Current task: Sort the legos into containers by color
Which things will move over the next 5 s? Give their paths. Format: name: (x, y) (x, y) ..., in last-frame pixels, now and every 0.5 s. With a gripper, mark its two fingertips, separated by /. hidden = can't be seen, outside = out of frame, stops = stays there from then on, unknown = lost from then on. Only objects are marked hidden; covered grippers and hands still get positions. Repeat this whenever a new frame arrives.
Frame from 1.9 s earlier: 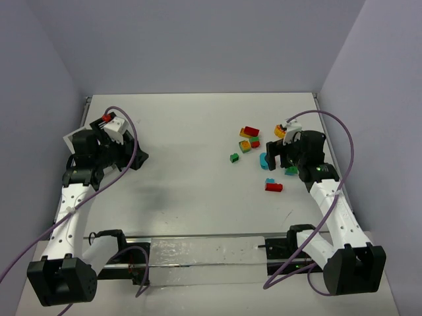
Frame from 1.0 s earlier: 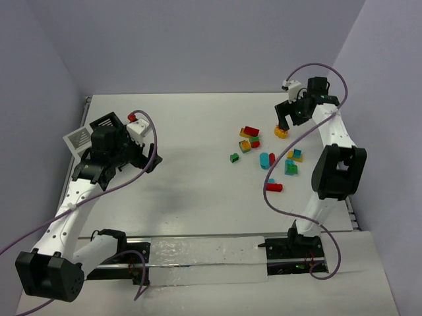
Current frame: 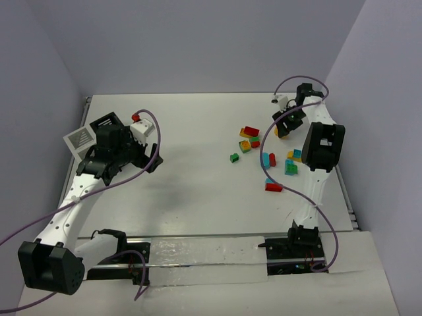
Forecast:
round orange-yellow lego: (281, 132) (264, 126) (247, 120) (212, 127) (184, 140) (173, 143) (152, 135) (112, 132) (77, 132) (80, 137) (82, 140)
robot's left gripper: (146, 148)/(163, 160) (145, 148)/(163, 159) (145, 141)/(164, 148) (159, 126)/(173, 127) (165, 135)/(175, 133) (170, 140)/(175, 139) (155, 137)/(159, 135) (95, 122)/(103, 120) (70, 129)/(78, 126) (69, 132)/(80, 128) (66, 124)/(85, 120)
robot's right gripper: (279, 138)/(287, 132) (279, 138)/(284, 133) (274, 136)/(280, 130) (213, 136)/(218, 126) (187, 150)/(191, 138) (176, 152)/(179, 140) (172, 157)/(179, 132) (200, 144)/(211, 127) (208, 145)/(219, 130) (212, 142)/(225, 127) (222, 140)/(237, 129)

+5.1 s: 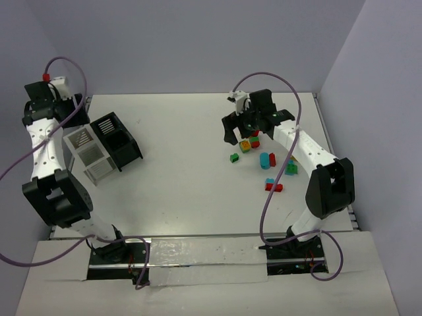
flat green lego: (245, 147) (245, 147) (245, 147) (245, 147) (220, 130) (192, 139) (183, 148) (182, 149) (166, 160) (100, 147) (91, 149)
small yellow square lego: (245, 145) (245, 145) (245, 145) (245, 145) (223, 128) (195, 137) (186, 143) (185, 144) (199, 128) (202, 125) (203, 124)
robot's left gripper: (70, 122)/(90, 119) (97, 115)/(118, 117) (103, 118)/(124, 120) (104, 118)/(125, 120) (133, 121)/(148, 127) (165, 133)/(170, 140) (175, 140)/(178, 147) (179, 144)/(180, 147) (162, 154)/(165, 158) (92, 143)/(100, 143) (78, 143)/(86, 143)
robot's right gripper: (225, 139)/(241, 129) (240, 138)/(249, 133) (239, 145)/(250, 140) (243, 148)/(248, 146) (223, 134)/(228, 131) (190, 143)/(190, 139) (184, 149)/(184, 146) (184, 150)/(183, 147) (196, 133)/(197, 130) (200, 128)/(203, 124) (202, 126)/(206, 123)

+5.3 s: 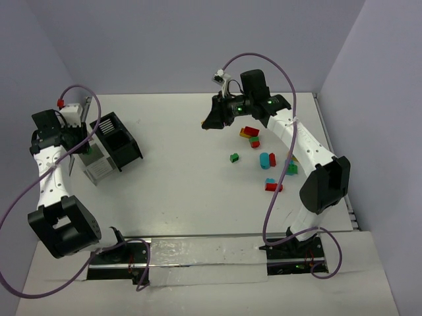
small yellow square lego: (204, 124) (195, 125) (179, 133) (169, 137) (162, 138) (159, 139) (121, 139) (84, 138) hidden hidden (78, 144)
robot's left gripper: (79, 146)/(89, 146) (83, 138)/(105, 139) (141, 133)/(158, 143) (159, 135)/(173, 147) (158, 131)/(171, 145) (163, 137)/(168, 143) (125, 137)/(132, 139) (73, 136)/(81, 134) (73, 137)/(80, 135) (73, 138)/(81, 135) (76, 127)/(92, 125)
robot's right gripper: (202, 126)/(206, 123) (192, 125)/(196, 125) (173, 130)/(176, 135) (163, 132)/(164, 139) (157, 138)/(158, 144) (157, 137)/(158, 146) (186, 109)/(187, 124) (195, 121)/(207, 126) (210, 131)/(227, 128) (221, 142)/(238, 135) (231, 158)/(247, 150)

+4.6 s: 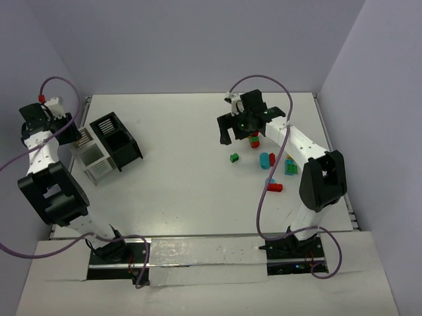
small green lego: (234, 157) (234, 157) (234, 157) (232, 157) (208, 153) (184, 150) (178, 150) (172, 151) (140, 152) (108, 152) (90, 155)
robot's left gripper: (73, 138)/(81, 135) (76, 126)/(92, 125) (86, 105)/(106, 109) (99, 117)/(117, 120) (132, 139)/(145, 144) (163, 142)/(173, 157) (171, 142)/(179, 156) (176, 148)/(179, 152) (160, 153)/(164, 157) (110, 155)/(115, 155) (85, 157)/(90, 156)
robot's right gripper: (221, 142)/(238, 135) (231, 158)/(247, 150) (230, 166)/(245, 158) (230, 160)/(237, 156) (205, 143)/(211, 142) (178, 141)/(178, 145) (174, 149)/(173, 153) (173, 148)/(172, 152) (184, 127)/(189, 135) (228, 127)/(244, 125) (241, 139)/(257, 133)

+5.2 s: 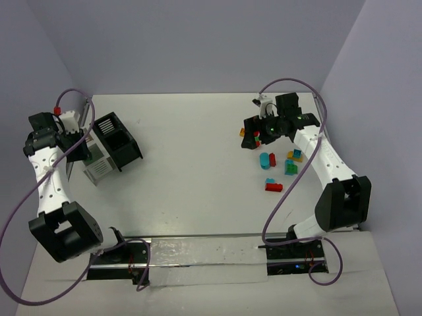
long yellow lego: (246, 134) (246, 134) (246, 134) (246, 134) (245, 134) (242, 135) (193, 150) (177, 158) (174, 163) (154, 155) (126, 144)
red curved lego: (251, 131) (251, 131) (251, 131) (251, 131) (251, 131) (249, 133) (202, 147) (186, 154) (183, 159) (186, 154) (191, 148)
robot's left gripper: (85, 157)/(91, 156) (83, 153)/(88, 152) (78, 155)/(94, 152) (94, 130)/(112, 134) (103, 129)/(119, 133) (105, 130)/(121, 134) (137, 138)/(148, 144) (160, 149)/(165, 159) (168, 151)/(172, 160) (169, 157)/(171, 161) (160, 167)/(164, 171)
robot's right gripper: (242, 145)/(258, 138) (244, 146)/(260, 140) (248, 146)/(265, 138) (245, 132)/(258, 122) (245, 139)/(253, 130) (244, 138)/(248, 134) (196, 146)/(197, 141) (182, 160)/(181, 155) (179, 165)/(178, 160) (179, 164)/(178, 159) (186, 144)/(186, 139)

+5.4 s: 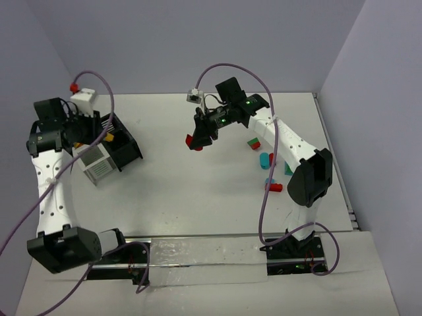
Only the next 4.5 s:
long yellow lego: (105, 136) (88, 134) (80, 135) (84, 138) hidden hidden hidden hidden (86, 138) (86, 138)
red curved lego: (194, 143) (196, 144) (196, 144) (196, 145) (180, 148) (160, 151) (156, 153) (155, 152) (138, 132) (111, 127)
robot's left gripper: (99, 132)/(106, 133) (72, 128)/(80, 128) (74, 132)/(82, 131) (68, 130)/(91, 128) (123, 123)/(140, 128) (153, 145)/(162, 143) (160, 150)/(166, 149) (162, 148)/(163, 148) (140, 128)/(142, 128) (102, 119)/(106, 120)
robot's right gripper: (190, 147)/(191, 142) (192, 149)/(194, 144) (192, 149)/(195, 144) (191, 149)/(194, 145) (177, 155)/(180, 149) (160, 159)/(163, 151) (159, 159)/(163, 150) (160, 157)/(164, 149) (164, 154)/(177, 135) (198, 140)/(214, 127)

